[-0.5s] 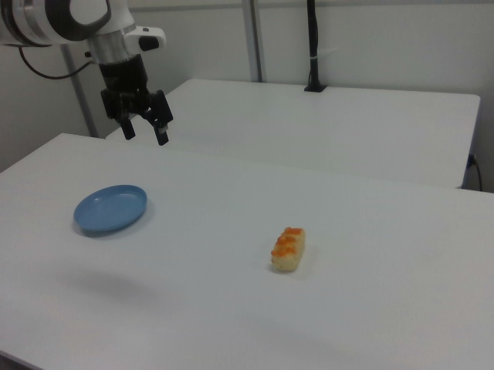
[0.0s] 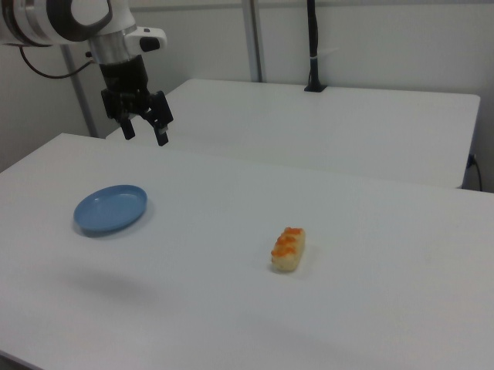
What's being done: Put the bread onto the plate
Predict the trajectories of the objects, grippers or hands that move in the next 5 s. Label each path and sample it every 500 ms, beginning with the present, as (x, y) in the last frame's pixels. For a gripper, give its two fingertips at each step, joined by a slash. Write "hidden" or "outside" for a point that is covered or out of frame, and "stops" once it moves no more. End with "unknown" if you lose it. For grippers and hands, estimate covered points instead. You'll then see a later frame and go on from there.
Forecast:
bread with orange topping: (289, 249) (289, 249) (289, 249) (289, 249) (289, 249) (289, 249) (287, 246) (226, 206) (163, 196) (103, 194) (109, 203)
gripper: (163, 144)/(133, 139) (163, 144)/(133, 139) (170, 146)/(137, 140) (220, 170)/(185, 163) (280, 213)/(244, 208) (305, 247)/(270, 243) (300, 258)/(280, 255) (244, 213)/(233, 211) (152, 194)/(142, 192) (110, 202)/(98, 200) (118, 209)/(102, 206)

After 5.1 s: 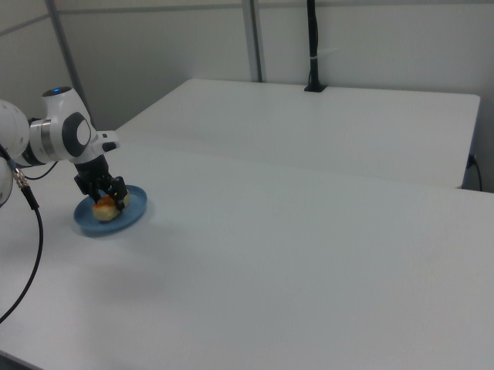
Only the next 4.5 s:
gripper: (120, 209)/(101, 206) (129, 183)/(104, 179) (150, 147)/(119, 145) (159, 135)/(125, 131) (162, 137)/(128, 133) stops

